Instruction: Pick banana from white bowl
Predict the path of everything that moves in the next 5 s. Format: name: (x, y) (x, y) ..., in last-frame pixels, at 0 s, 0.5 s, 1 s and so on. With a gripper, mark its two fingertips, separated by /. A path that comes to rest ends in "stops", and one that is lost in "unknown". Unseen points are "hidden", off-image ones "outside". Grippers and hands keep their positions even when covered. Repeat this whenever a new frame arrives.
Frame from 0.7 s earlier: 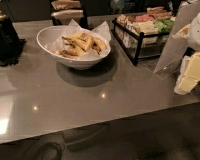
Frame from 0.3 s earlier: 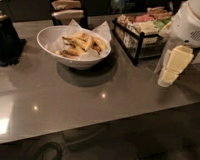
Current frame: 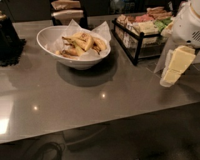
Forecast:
robot gripper with yellow fingers: (166, 85)/(163, 82) (146, 69)/(144, 65) (132, 57)/(130, 54) (121, 48)/(120, 44) (112, 43)/(111, 40) (113, 41)/(112, 38) (103, 37)/(102, 34) (93, 33)/(92, 30) (87, 33)/(86, 30) (80, 35)/(79, 32) (77, 36)/(75, 32)

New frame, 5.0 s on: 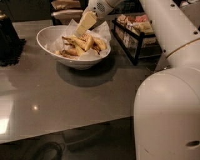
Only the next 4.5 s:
spotted yellow banana: (85, 39) (85, 39) (85, 39) (85, 39) (85, 39) (84, 39) (86, 38) (90, 38) (99, 38) (109, 38)
robot gripper with yellow fingers: (77, 36)/(75, 32) (75, 37)/(74, 33) (75, 40)/(75, 35) (76, 43)/(77, 37) (78, 44)/(79, 37) (80, 43)/(81, 36) (83, 40)/(83, 35) (88, 37)/(87, 32) (95, 37)/(94, 31) (104, 37)/(102, 30)

